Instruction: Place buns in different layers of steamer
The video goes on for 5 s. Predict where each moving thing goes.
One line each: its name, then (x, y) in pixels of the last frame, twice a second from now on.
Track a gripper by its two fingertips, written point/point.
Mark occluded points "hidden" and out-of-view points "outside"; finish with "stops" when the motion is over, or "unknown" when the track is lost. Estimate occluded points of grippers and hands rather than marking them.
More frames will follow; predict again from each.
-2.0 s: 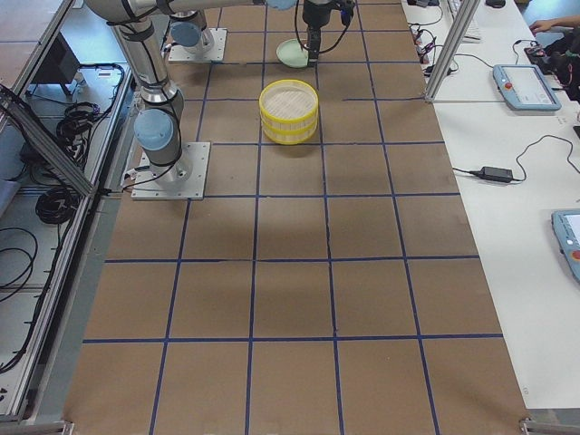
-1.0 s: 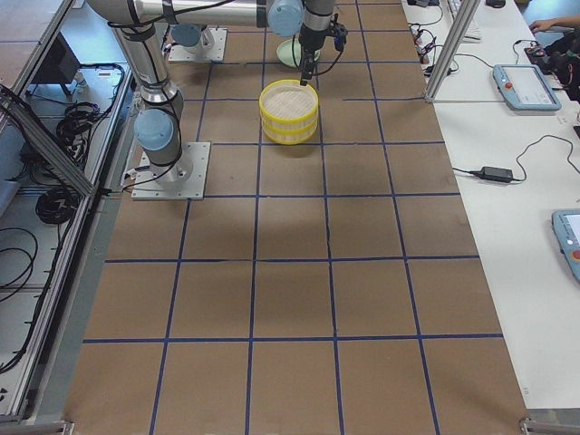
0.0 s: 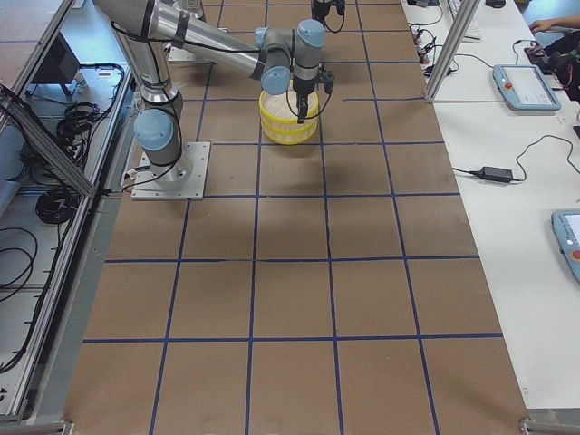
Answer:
yellow steamer layer: (289, 105) (289, 105) (290, 105) (291, 103) (293, 102) (293, 111) (291, 126) (290, 136) stops
robot's left gripper: (312, 31)/(315, 44) (310, 44)/(312, 56) (311, 42)/(314, 54) (311, 42)/(313, 55) (310, 48)/(311, 57) (309, 49)/(310, 53) (310, 49)/(311, 49) (313, 35)/(313, 36) (311, 47)/(311, 47) (306, 75)/(307, 75) (297, 92)/(299, 94)
robot's right gripper: (299, 107)/(300, 122) (298, 112)/(299, 125) (295, 119)/(296, 123) (296, 120)/(296, 121) (296, 118)/(297, 119) (299, 127)/(299, 128) (299, 145)/(300, 147) (302, 155)/(303, 157) stops

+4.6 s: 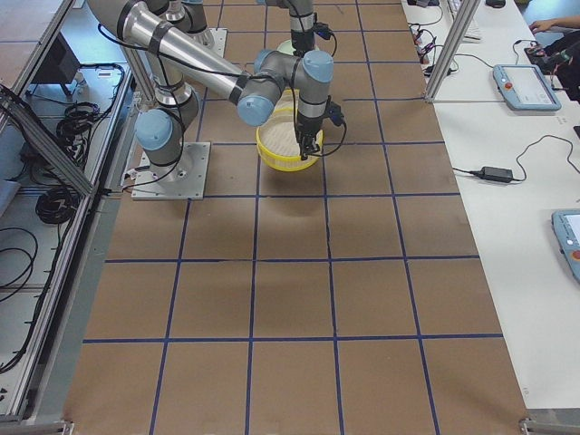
yellow steamer layer: (289, 140) (290, 139) (290, 137) (292, 116) (293, 101) stops
robot's left gripper: (304, 82)/(304, 82) (296, 91)/(300, 94) (308, 61)/(313, 73) (314, 32)/(315, 45) (307, 32)/(308, 46) (305, 36)/(306, 50) (306, 36)/(307, 50) (305, 43)/(306, 49) (310, 36)/(310, 38) (313, 42)/(313, 43) (311, 50)/(311, 51)
robot's right gripper: (303, 158)/(304, 159) (304, 157)/(305, 159) (304, 154)/(305, 156) (306, 128)/(307, 130) (304, 113)/(305, 115) (303, 114)/(304, 115) stops

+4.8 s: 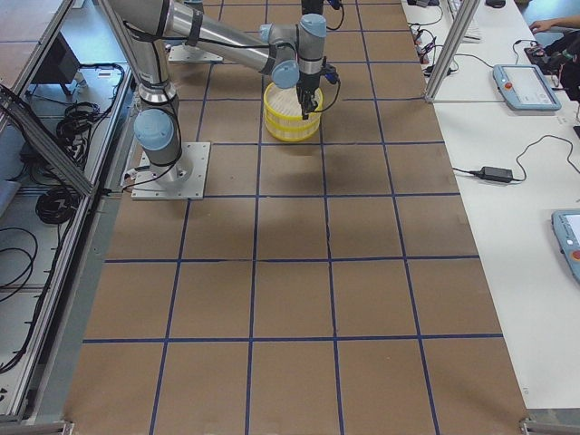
robot's left gripper: (312, 49)/(312, 50) (310, 51)/(311, 52) (309, 52)/(310, 53) (304, 62)/(304, 63) (299, 75)/(303, 78) (299, 71)/(307, 79) (307, 61)/(313, 71) (320, 15)/(321, 26) outside stops
robot's right gripper: (304, 118)/(305, 119) (303, 119)/(304, 120) (301, 118)/(303, 120) (308, 102)/(314, 112) (308, 81)/(313, 98) (306, 68)/(310, 87) (307, 72)/(310, 92) (307, 61)/(309, 80) (312, 54)/(313, 71) stops

